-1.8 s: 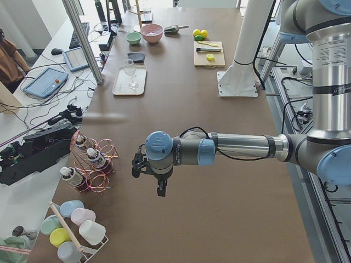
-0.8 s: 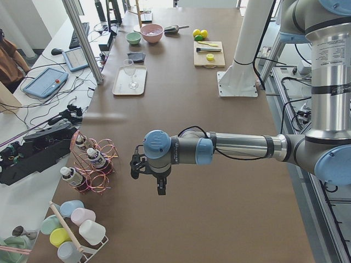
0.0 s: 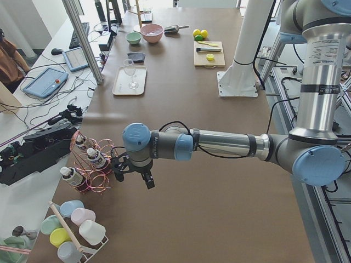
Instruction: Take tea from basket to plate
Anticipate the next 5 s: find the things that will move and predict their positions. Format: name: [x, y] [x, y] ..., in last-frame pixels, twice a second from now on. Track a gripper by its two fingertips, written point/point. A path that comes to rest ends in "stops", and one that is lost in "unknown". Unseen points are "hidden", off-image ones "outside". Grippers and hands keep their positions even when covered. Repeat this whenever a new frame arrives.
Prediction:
copper wire bottle basket: [94, 164] [94, 164] [94, 164] [94, 164] [94, 164] [94, 164] [94, 164] [94, 164] [94, 164] [95, 161] [96, 156]
tea bottle with white cap: [87, 146] [87, 146] [87, 146] [87, 146] [87, 146] [87, 146] [87, 146] [87, 146] [87, 146] [87, 143] [87, 137]
tea bottle with white cap: [100, 161] [100, 161] [100, 161] [100, 161] [100, 161] [100, 161] [100, 161] [100, 161] [100, 161] [101, 158] [102, 153]
tea bottle with white cap: [76, 180] [76, 180] [76, 180] [76, 180] [76, 180] [76, 180] [76, 180] [76, 180] [76, 180] [76, 177] [77, 172]
robot's left gripper: [147, 184]/[140, 166] [122, 177]/[112, 158] [104, 160]/[89, 144] [84, 145]/[65, 133] [81, 145]/[59, 135] [77, 140]/[55, 133] [82, 145]/[61, 138] [84, 146]/[66, 141] [83, 147]/[67, 142] [77, 145]/[73, 144] [73, 139]/[68, 138]

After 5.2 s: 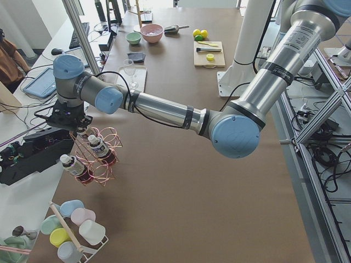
copper wire bottle basket: [97, 154] [120, 141] [137, 119] [150, 102] [159, 87] [167, 78] [174, 74] [179, 73] [176, 73] [173, 77] [174, 77]
tea bottle with white cap: [88, 135] [108, 123] [129, 102] [143, 86] [153, 73] [161, 66] [168, 64] [172, 63] [169, 62] [168, 66] [168, 65]
tea bottle with white cap: [103, 151] [127, 137] [144, 116] [156, 99] [166, 84] [174, 76] [181, 72] [185, 69] [181, 70] [179, 74] [180, 74]
tea bottle with white cap: [77, 169] [104, 157] [123, 130] [137, 111] [149, 95] [158, 86] [167, 82] [172, 81] [168, 81] [168, 84] [167, 84]
robot's left gripper: [77, 132]/[71, 130] [98, 116]/[93, 115] [129, 93]/[125, 92] [150, 74]/[146, 74] [161, 59]/[158, 59] [170, 54]/[166, 53] [176, 50]/[173, 50] [175, 49]/[172, 48] [172, 51]/[169, 51] stops
robot's right gripper: [175, 7]/[177, 2] [175, 6]/[177, 2] [175, 6]/[177, 2] [175, 7]/[177, 2] [175, 7]/[177, 2] [176, 7]/[177, 2] [176, 7]/[178, 2] [176, 7]/[177, 2] [174, 6]/[176, 2] [169, 10]/[169, 6] [164, 14]/[162, 11]

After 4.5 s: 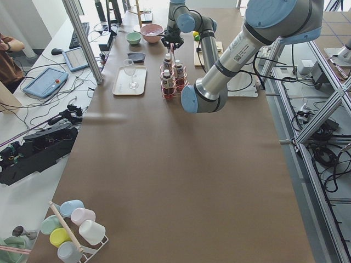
robot's right gripper: [170, 9]/[170, 5] [164, 14]/[162, 10] [160, 23]/[155, 20] [155, 31]/[147, 28] [157, 34]/[146, 32] [164, 37]/[152, 36] [172, 40]/[159, 40] [172, 48]/[160, 48] [172, 55]/[161, 54] [171, 57]/[163, 56] [169, 56]/[164, 56]

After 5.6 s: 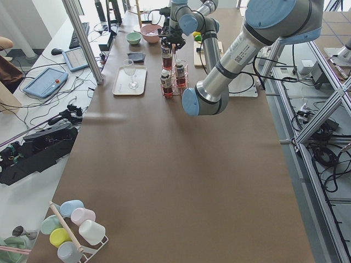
copper wire bottle basket: [174, 77] [174, 77] [174, 76] [174, 76] [174, 76] [174, 76] [174, 76] [166, 79] [156, 83] [145, 89] [131, 113]
tea bottle with white cap: [166, 55] [164, 47] [150, 43] [135, 40] [131, 43] [133, 52] [136, 60] stops
tea bottle with white cap: [180, 74] [180, 74] [180, 74] [180, 74] [180, 74] [179, 73] [179, 73] [172, 76] [162, 81] [152, 87] [136, 111]
tea bottle with white cap: [167, 84] [167, 84] [167, 84] [167, 84] [167, 84] [166, 84] [166, 84] [158, 87] [146, 93] [134, 99] [115, 124]
robot's left gripper: [174, 54]/[170, 54] [173, 54]/[170, 54] [173, 54]/[170, 54] [172, 54]/[169, 53] [170, 54]/[167, 54] [169, 55]/[166, 55] [169, 55]/[166, 54] [169, 54]/[166, 54] [160, 51]/[157, 51] [141, 61]/[137, 60] [121, 86]/[117, 85]
robot's right gripper: [165, 45]/[160, 45] [161, 31]/[156, 30] [143, 19]/[139, 17] [125, 23]/[122, 22] [127, 40]/[124, 38] [132, 51]/[129, 49] [133, 53]/[130, 51] [135, 53]/[129, 49] [136, 49]/[128, 44] [140, 44]/[132, 39] [142, 34]/[136, 31]

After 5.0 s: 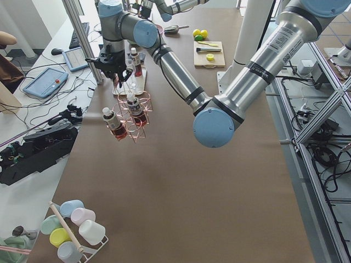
copper wire bottle basket: [131, 113] [114, 132] [107, 144] [104, 151] [101, 158] [95, 164] stops
tea bottle with white cap: [137, 111] [121, 130] [114, 141] [111, 148] [109, 155] [102, 160] stops
tea bottle with white cap: [115, 124] [97, 145] [90, 157] [87, 165] [85, 173] [78, 179] [75, 180] stops
robot's left gripper: [122, 85]/[118, 84] [93, 119]/[88, 118] [84, 137]/[79, 136] [82, 142]/[77, 141] [82, 145]/[77, 144] [80, 146]/[75, 145] [84, 147]/[66, 143] [88, 141]/[67, 135] [120, 140]/[103, 129] [140, 136]/[129, 123] [149, 132]/[144, 117]
robot's right gripper: [141, 35]/[136, 32] [151, 24]/[148, 23] [160, 17]/[160, 16] [171, 16]/[174, 13] [178, 13]/[181, 9] [183, 9]/[183, 5] stops

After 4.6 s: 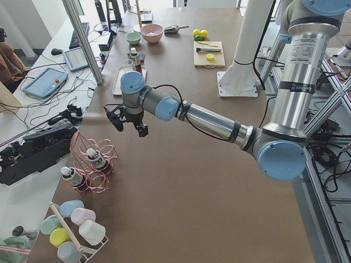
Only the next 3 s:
robot's left gripper: [142, 134]/[132, 121] [149, 133]/[146, 117] [151, 144]/[153, 128] [148, 160]/[152, 144] [150, 182]/[152, 164] [154, 193]/[155, 173] [155, 194]/[155, 174]

